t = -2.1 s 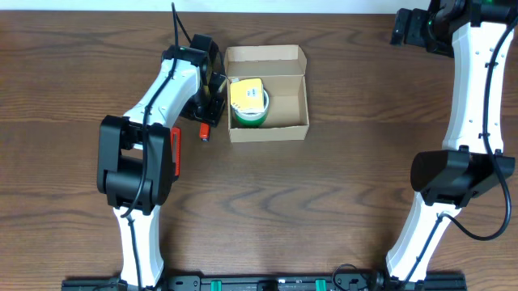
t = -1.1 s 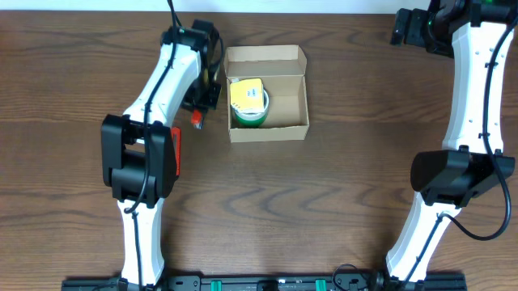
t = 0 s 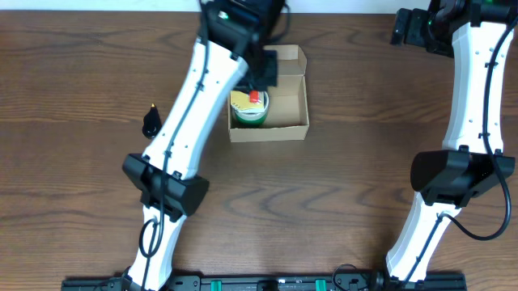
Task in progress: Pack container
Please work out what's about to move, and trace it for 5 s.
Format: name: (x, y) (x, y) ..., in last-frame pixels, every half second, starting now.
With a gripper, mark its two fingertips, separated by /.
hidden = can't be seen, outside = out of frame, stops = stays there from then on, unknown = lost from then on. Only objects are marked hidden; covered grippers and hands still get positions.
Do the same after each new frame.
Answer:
small red stapler: (256, 85) (270, 96) (280, 105) (289, 114) stops
robot's left gripper: (252, 85)/(258, 85) (282, 97)/(287, 98) (285, 109)/(290, 110) (286, 117)/(291, 117) (283, 118)/(292, 119) (251, 77)/(278, 85) (168, 56)/(203, 61) (121, 116)/(152, 117) (137, 126)/(166, 127) (136, 128)/(165, 128) (135, 118)/(167, 119)

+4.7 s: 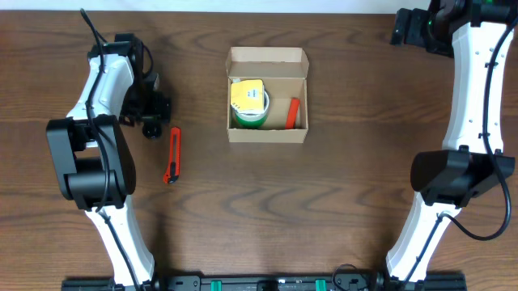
black correction tape dispenser: (151, 123) (151, 123) (151, 123) (151, 123) (151, 123) (151, 125) (151, 118) (186, 87) (240, 76) (283, 99) (288, 112)
robot's left gripper: (135, 125)/(166, 125) (133, 118)/(166, 118) (132, 121)/(165, 119) (136, 129)/(166, 127) (141, 129)/(161, 128) (145, 131)/(158, 130) (146, 128)/(159, 126) (157, 83)/(172, 83) (237, 77)/(254, 79) (275, 91)/(292, 93) (278, 115)/(292, 117)

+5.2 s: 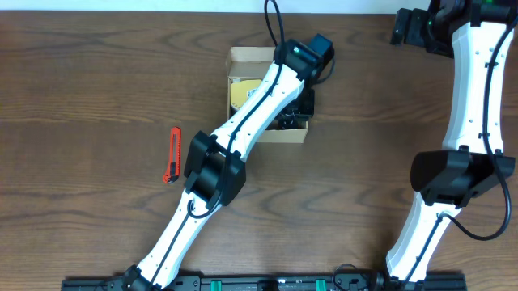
black correction tape dispenser: (288, 115) (278, 117) stops
robot's left gripper: (279, 116)/(294, 118) (270, 121)/(295, 125) (257, 91)/(287, 96) (226, 73)/(240, 75) (175, 133)/(182, 135) (168, 159)/(185, 160) (168, 157)/(191, 157) (160, 158)/(188, 158) (163, 161)/(189, 160) (171, 162)/(184, 162) (180, 165)/(186, 164)

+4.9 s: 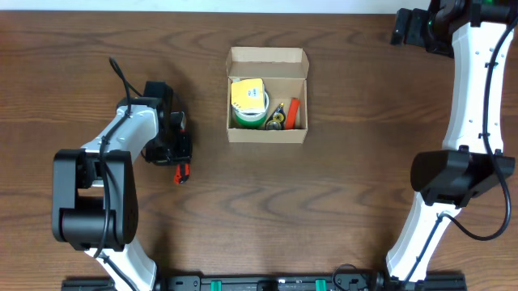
red utility knife: (180, 155) (181, 127) (207, 105) (259, 101) (277, 108) (272, 110) (267, 112) (263, 114) (263, 117) (262, 120) (259, 120)
robot's left gripper: (179, 163)/(185, 162) (176, 143)/(182, 142) (201, 103)/(208, 103) (264, 105)/(270, 106) (277, 113)/(283, 114) (269, 122)/(273, 126) (260, 114)/(262, 119) (262, 105)/(262, 110) (260, 107)/(260, 113) (258, 112)/(258, 118) (257, 112)/(257, 118)

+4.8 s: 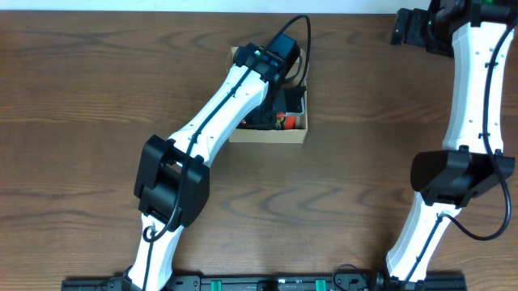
robot's left gripper: (257, 112)/(257, 117) (256, 116)/(257, 121) (255, 110)/(258, 130) (251, 93)/(258, 114) (234, 61)/(247, 79) (162, 73)/(183, 79) (151, 79)/(164, 77) (187, 110)/(194, 109) (223, 116)/(230, 116) (204, 100)/(208, 99) (213, 81)/(214, 81)
robot's right gripper: (394, 37)/(436, 46) (394, 37)/(436, 46) (394, 37)/(436, 46) (394, 37)/(436, 46) (394, 37)/(436, 46) (394, 32)/(436, 42) (384, 44)/(398, 48) (360, 73)/(360, 73) (360, 72)/(360, 72) (357, 69)/(357, 69) (312, 77)/(312, 77)

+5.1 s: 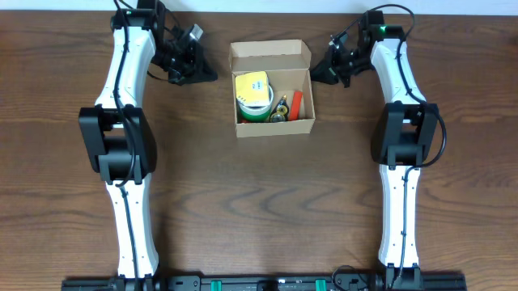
cardboard box with lid: (272, 88) (272, 88) (272, 88) (272, 88) (272, 85) (273, 83) (274, 75) (276, 72) (276, 77) (273, 88) (271, 98)
robot's left gripper: (214, 78)/(215, 77) (216, 80)/(217, 80) (222, 64)/(223, 63) (227, 66)/(228, 64) (234, 69)/(235, 69) (244, 68)/(244, 67) (246, 50)/(246, 50) (250, 35)/(250, 35) (249, 23)/(249, 23) (238, 13)/(238, 13) outside
robot's right gripper: (309, 77)/(309, 77) (306, 71)/(306, 71) (306, 68)/(306, 68) (306, 67)/(306, 67) (307, 68)/(307, 68) (304, 67)/(304, 67) (302, 55)/(302, 55) (302, 54)/(302, 54) (309, 39)/(309, 39) (304, 42)/(304, 42) (298, 48)/(298, 48)

